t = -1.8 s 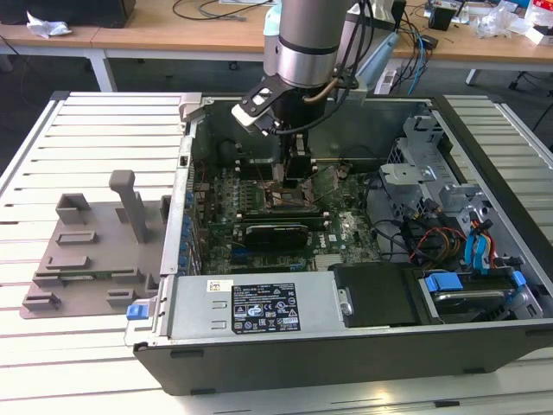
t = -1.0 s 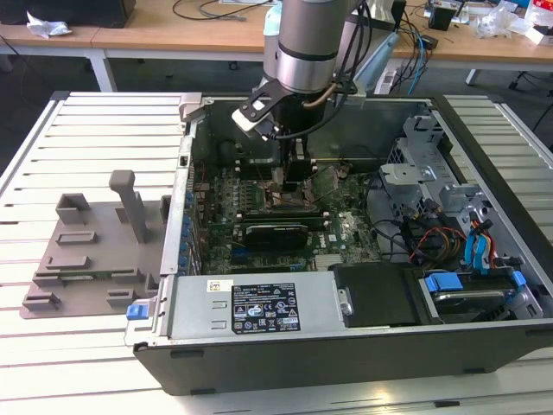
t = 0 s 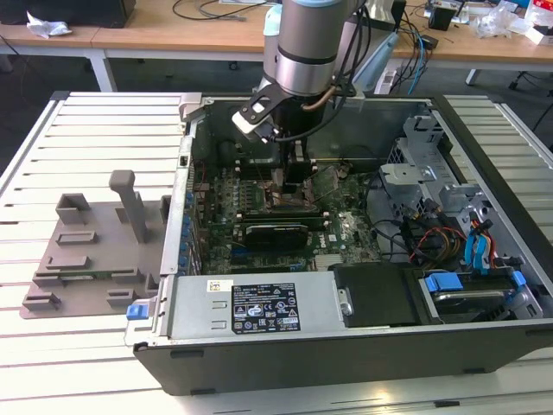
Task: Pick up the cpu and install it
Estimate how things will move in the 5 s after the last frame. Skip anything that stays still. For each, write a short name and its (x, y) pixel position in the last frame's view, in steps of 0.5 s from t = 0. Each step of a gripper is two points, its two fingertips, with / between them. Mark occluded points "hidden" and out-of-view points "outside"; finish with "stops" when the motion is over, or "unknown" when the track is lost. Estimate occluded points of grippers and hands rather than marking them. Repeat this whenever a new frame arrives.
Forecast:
square silver CPU: (285, 178) (285, 179) (285, 179) (285, 180) (285, 182) (285, 183) (285, 184) (285, 187) (285, 190) stops
gripper: (288, 191)/(285, 173) (287, 191)/(285, 173) (287, 192)/(284, 174) (287, 193)/(284, 176) (287, 194)/(284, 177) (287, 195)/(284, 178) (287, 197)/(284, 179) (288, 201)/(286, 184) (288, 205)/(285, 188) stops

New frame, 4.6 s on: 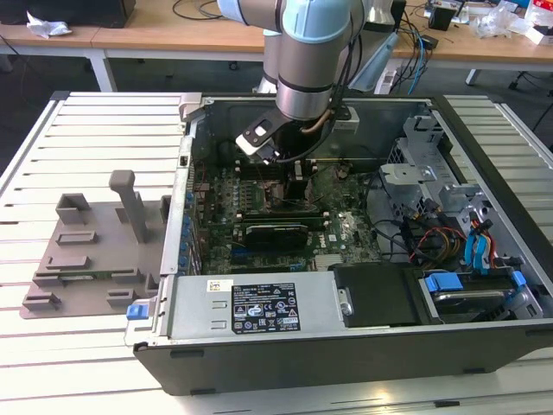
gripper: (288, 206)/(285, 189) (288, 206)/(285, 189) (288, 207)/(285, 187) (288, 206)/(285, 186) (288, 204)/(285, 184) (288, 201)/(285, 186) (287, 195)/(286, 192) (286, 193)/(286, 193) (289, 191)/(289, 191) (290, 187)/(290, 187) (290, 184)/(290, 183)

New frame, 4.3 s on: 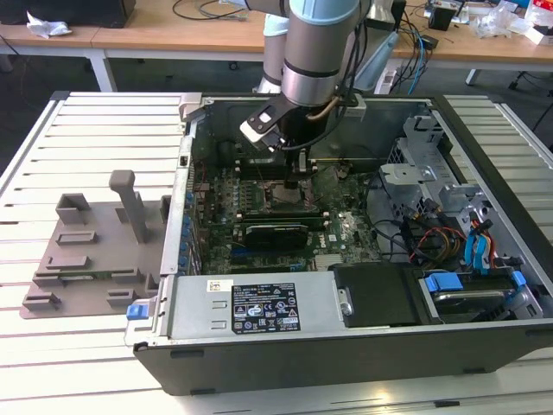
gripper: (290, 188)/(290, 188) (290, 184)/(290, 184) (291, 182)/(291, 182) (291, 180)/(291, 179) (291, 176)/(291, 176) (292, 172)/(292, 172) (292, 169)/(292, 169) (293, 165)/(293, 165) (293, 159)/(293, 158) stops

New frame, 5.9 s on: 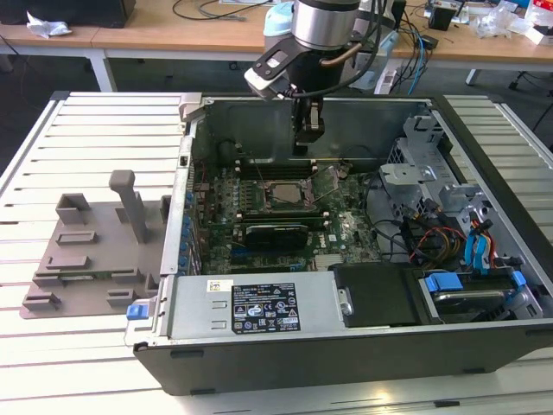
gripper: (298, 154)/(298, 154) (306, 154)/(306, 154) (317, 154)/(317, 154) (329, 154)/(329, 154) (335, 154)/(335, 154) (344, 155)/(344, 154) (347, 160)/(347, 159) (353, 171)/(353, 171) (352, 175)/(352, 174) (348, 175)/(348, 174) (347, 176)/(347, 176)

